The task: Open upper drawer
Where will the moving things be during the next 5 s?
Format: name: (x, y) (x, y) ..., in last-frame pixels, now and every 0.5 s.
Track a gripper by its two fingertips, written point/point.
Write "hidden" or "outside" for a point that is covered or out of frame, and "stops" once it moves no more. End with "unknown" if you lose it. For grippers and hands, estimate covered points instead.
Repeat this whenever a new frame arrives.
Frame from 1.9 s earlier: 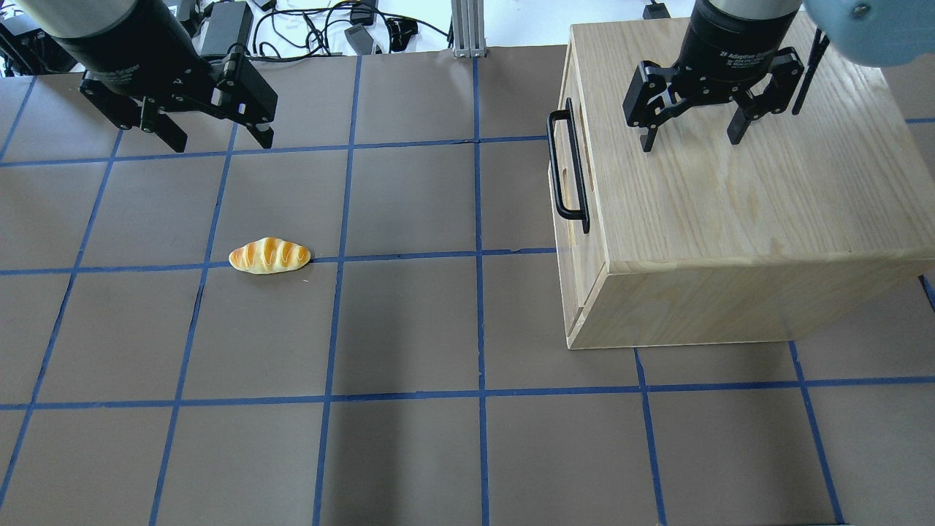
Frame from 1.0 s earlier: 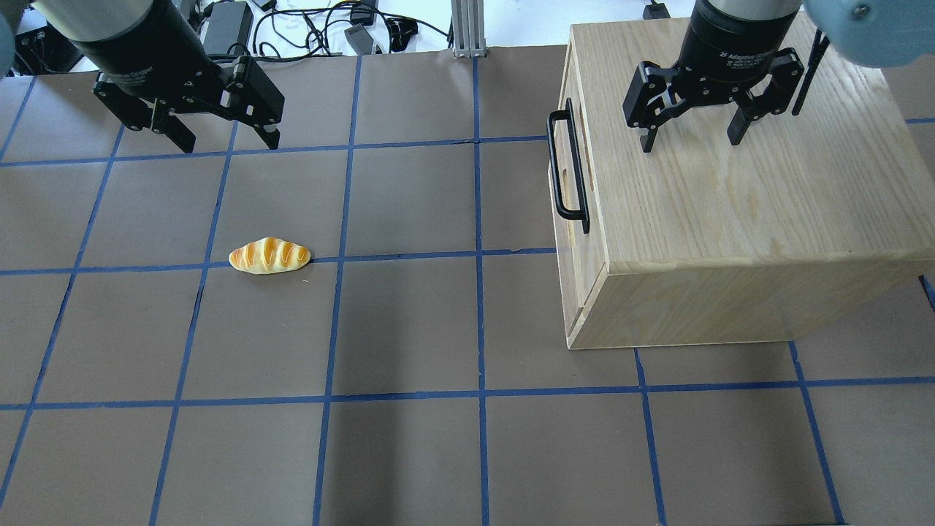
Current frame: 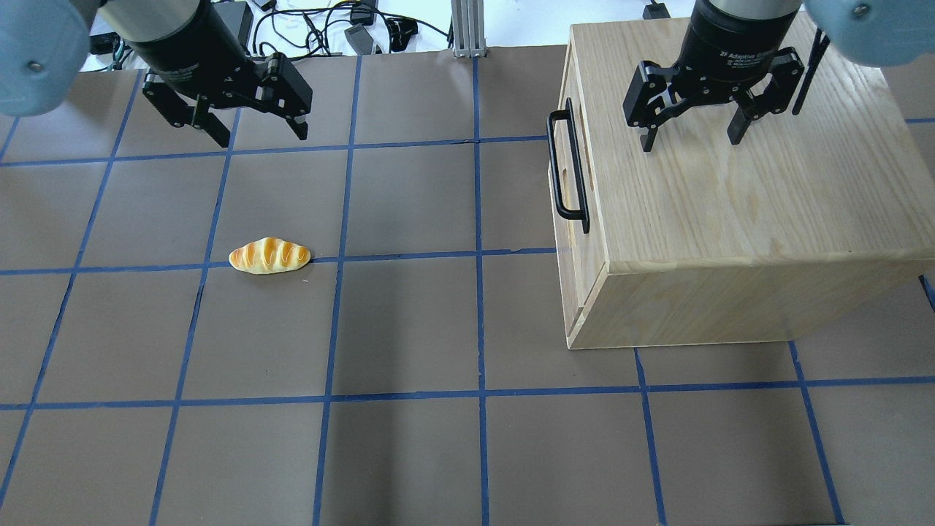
wooden upper drawer with black handle: (690, 175) (690, 175) (690, 175) (690, 175) (690, 175) (690, 175) (689, 175) (679, 175) (666, 176) (653, 177) (621, 178)
robot's left gripper: (229, 142)/(301, 135) (350, 137)/(414, 114) (457, 148)/(516, 117) (502, 172)/(561, 139) (507, 178)/(566, 148) (509, 182)/(567, 153) (506, 185)/(564, 157) (492, 185)/(550, 161) (475, 180)/(534, 158) (457, 177)/(518, 161) (427, 179)/(487, 164)

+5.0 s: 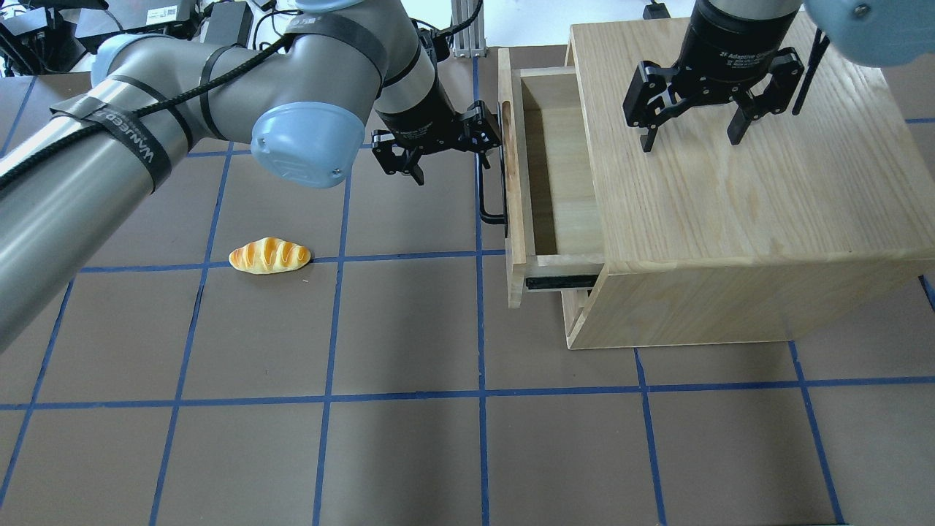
wooden upper drawer with black handle: (618, 178) (586, 179) (564, 180) (540, 181) (516, 181) stops
robot's left gripper: (426, 179)/(486, 164) (391, 176)/(450, 162) (370, 173)/(430, 158) (350, 172)/(409, 159) (323, 168)/(382, 156) (283, 158)/(347, 148) (190, 133)/(261, 130) (178, 135)/(255, 136) (189, 157)/(266, 157) (186, 169)/(263, 167) (183, 169)/(261, 166)

